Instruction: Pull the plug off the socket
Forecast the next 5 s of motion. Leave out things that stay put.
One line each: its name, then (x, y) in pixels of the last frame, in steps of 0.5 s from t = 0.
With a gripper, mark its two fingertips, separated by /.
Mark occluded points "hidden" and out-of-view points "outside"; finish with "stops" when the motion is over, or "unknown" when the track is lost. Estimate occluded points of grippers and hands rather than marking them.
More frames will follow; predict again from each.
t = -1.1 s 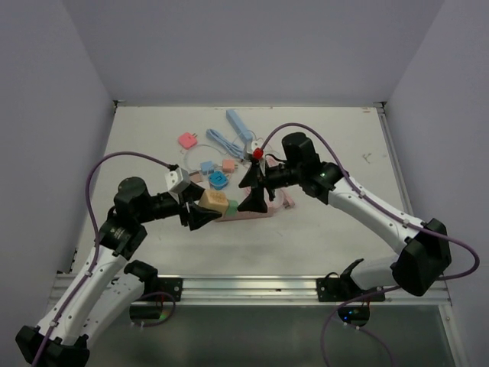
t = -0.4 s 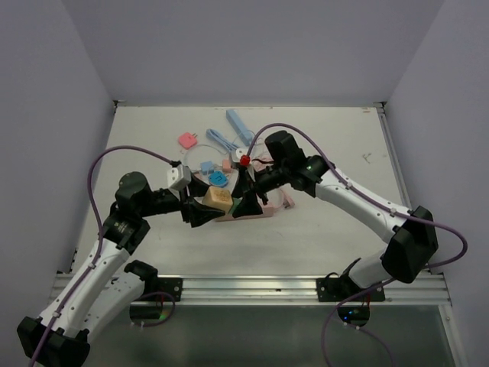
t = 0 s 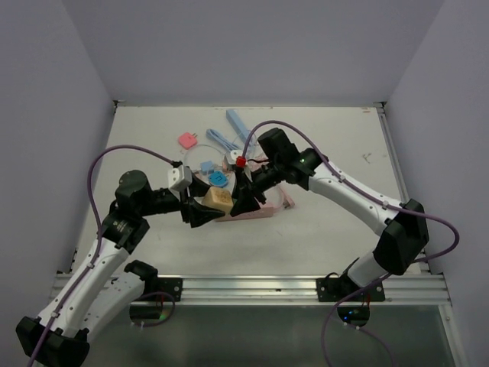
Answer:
tan cube socket: (217, 200) (213, 197) (201, 179) (185, 176) (186, 185) (187, 194) (189, 200) (190, 203) stops
green plug: (235, 206) (237, 204) (245, 201) hidden hidden (237, 185) stops
robot's left gripper: (220, 192)/(224, 212) (210, 185)/(218, 203) (200, 170)/(212, 185) (177, 174)/(194, 178) (173, 186)/(191, 188) (180, 192)/(197, 194) (183, 196)/(199, 197) (181, 195)/(201, 197) (169, 173)/(196, 173) (104, 162)/(138, 156) (66, 193)/(96, 179)
robot's right gripper: (231, 214)/(229, 207) (242, 212)/(240, 205) (245, 205)/(246, 201) (231, 184)/(235, 182) (227, 181)/(240, 176) (252, 156)/(274, 144) (302, 174)/(331, 165) (320, 180)/(350, 175) (338, 178)/(370, 175) (359, 179)/(394, 178) (369, 182)/(404, 183)

